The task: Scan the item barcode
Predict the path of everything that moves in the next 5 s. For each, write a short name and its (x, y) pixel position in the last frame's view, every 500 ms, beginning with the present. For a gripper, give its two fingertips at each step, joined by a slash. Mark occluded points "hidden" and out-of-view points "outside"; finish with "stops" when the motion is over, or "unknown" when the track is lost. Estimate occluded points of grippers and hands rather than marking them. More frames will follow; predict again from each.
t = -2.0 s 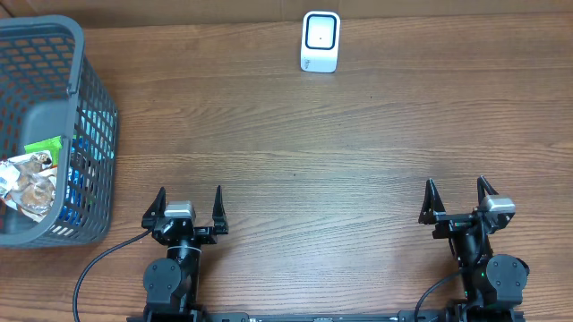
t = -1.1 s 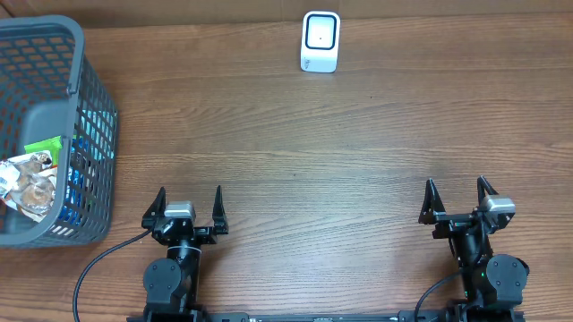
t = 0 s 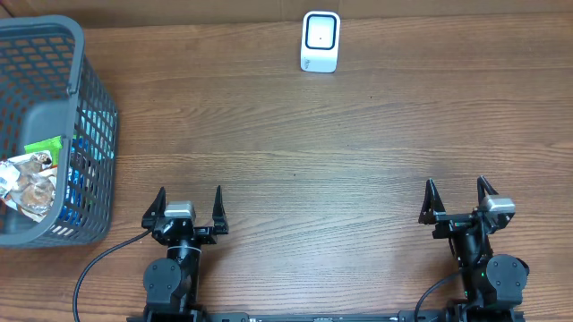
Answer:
robot's left gripper: (167, 189)/(215, 188) (167, 189)/(215, 188) (167, 189)/(215, 188) (167, 189)/(215, 188) (171, 185)/(220, 188) (159, 150)/(215, 160) (164, 63)/(222, 79) (163, 63)/(217, 72) outside/(18, 100) (28, 174)/(60, 148) (58, 182)/(84, 162)
robot's right gripper: (430, 181)/(478, 178) (430, 181)/(478, 178) (430, 181)/(478, 178) (430, 181)/(478, 178) (430, 180)/(478, 177) (442, 168)/(496, 162) (444, 123)/(500, 120) (422, 111)/(469, 110) (420, 113)/(467, 112) stops

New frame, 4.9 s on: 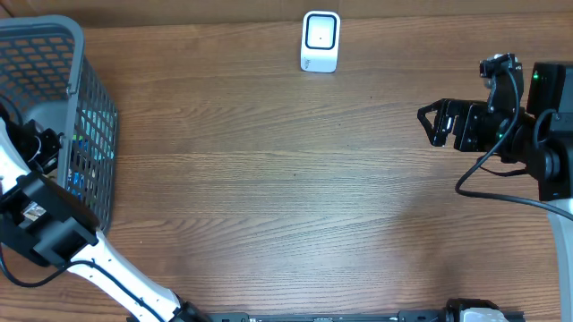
blue Oreo pack: (76, 181) (76, 181) (50, 148) (23, 116) (131, 119) (235, 144) (251, 168) stops
robot's left gripper: (57, 185)/(84, 164) (83, 176)/(99, 165) (65, 150)/(67, 149) (5, 95)/(8, 94) (161, 72)/(163, 72) (255, 130)/(257, 130) (234, 128)/(276, 122) (82, 83)/(127, 59) outside/(10, 146) (14, 226)/(36, 184) (52, 229)/(70, 197)

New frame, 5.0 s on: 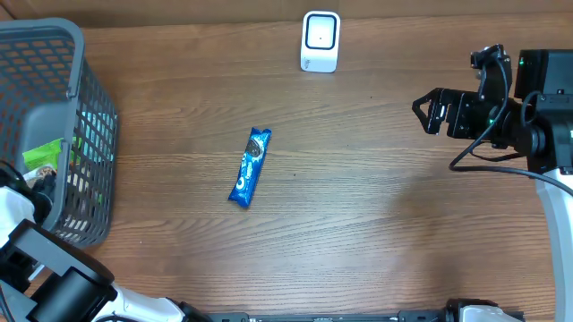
beige and brown snack bag: (29, 194) (12, 173) (39, 123) (131, 86) (217, 132) (220, 160) stops
robot's left gripper: (52, 229)/(70, 197) (43, 201)/(44, 199) outside (166, 89)/(168, 89) (216, 148)/(217, 148) (200, 161)/(237, 162) (89, 60)/(139, 49) outside/(13, 114) (29, 172)/(57, 145) (56, 185)/(79, 165) (65, 174)/(65, 174)

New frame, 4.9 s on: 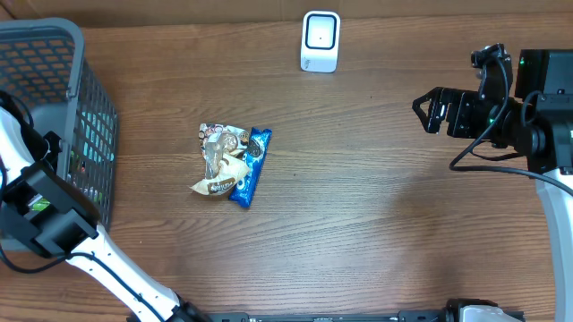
green snack bag: (59, 177) (59, 176) (59, 176) (59, 176) (53, 178) (37, 158) (28, 128) (84, 94) (238, 124) (288, 161) (289, 160)
robot's left gripper: (68, 176)/(68, 176) (2, 116)/(2, 116) outside/(24, 98) (51, 175)/(83, 150) (72, 188)/(97, 170) (77, 177)/(77, 177) (12, 131)/(13, 131) (105, 92)/(105, 91) (257, 137)/(257, 137) (277, 149)/(290, 148) (218, 74)/(241, 70)

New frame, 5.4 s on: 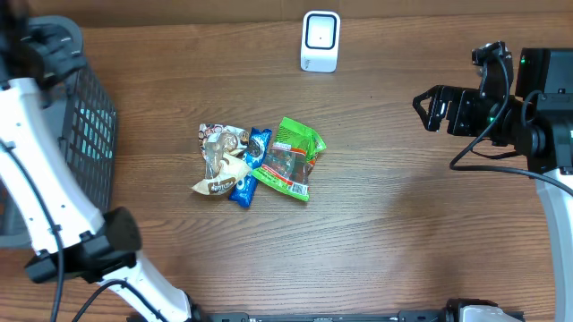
light teal packet: (93, 135) (90, 133) (87, 129) (90, 126) (58, 113) (43, 82) (138, 74) (255, 143) (267, 195) (261, 216) (261, 216)
robot's left gripper: (30, 88)/(71, 60) (34, 120)/(65, 98) (75, 137)/(99, 120) (93, 133)/(101, 127) (94, 141)/(94, 141) outside (160, 74)/(160, 74) (271, 152)/(271, 152) (258, 193)/(271, 191) (258, 160)/(272, 157) (192, 102)/(222, 96)
robot's right gripper: (414, 103)/(458, 105) (414, 105)/(458, 108) (414, 106)/(458, 108) (414, 106)/(458, 108) (414, 106)/(458, 109) (414, 106)/(458, 108) (414, 106)/(458, 108) (411, 108)/(454, 112) (408, 109)/(449, 113) (397, 108)/(434, 119) (328, 143)/(360, 153)

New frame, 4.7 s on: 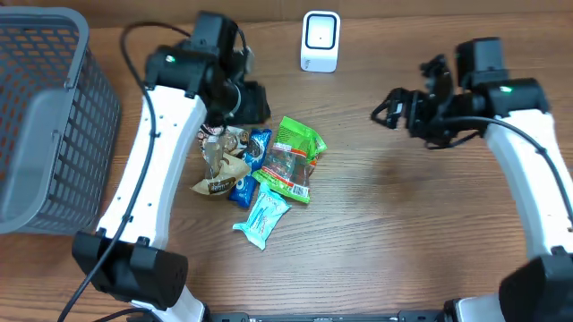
green snack bag: (290, 159) (288, 159) (286, 158) (293, 154) (304, 95) (304, 72) (329, 69) hidden (306, 7) (291, 8) (286, 18)
robot's left gripper: (237, 115)/(262, 112) (181, 103)/(211, 96) (180, 105)/(211, 97) (178, 105)/(213, 97) (171, 107)/(219, 95) stops
robot's right gripper: (369, 119)/(405, 130) (314, 147)/(340, 156) (291, 152)/(311, 159) (302, 158)/(302, 158) (326, 82)/(326, 82) (322, 66)/(322, 66) (336, 63)/(336, 63) (328, 10)/(328, 10) (305, 19)/(305, 18) (292, 21)/(292, 21) (292, 34)/(292, 34)

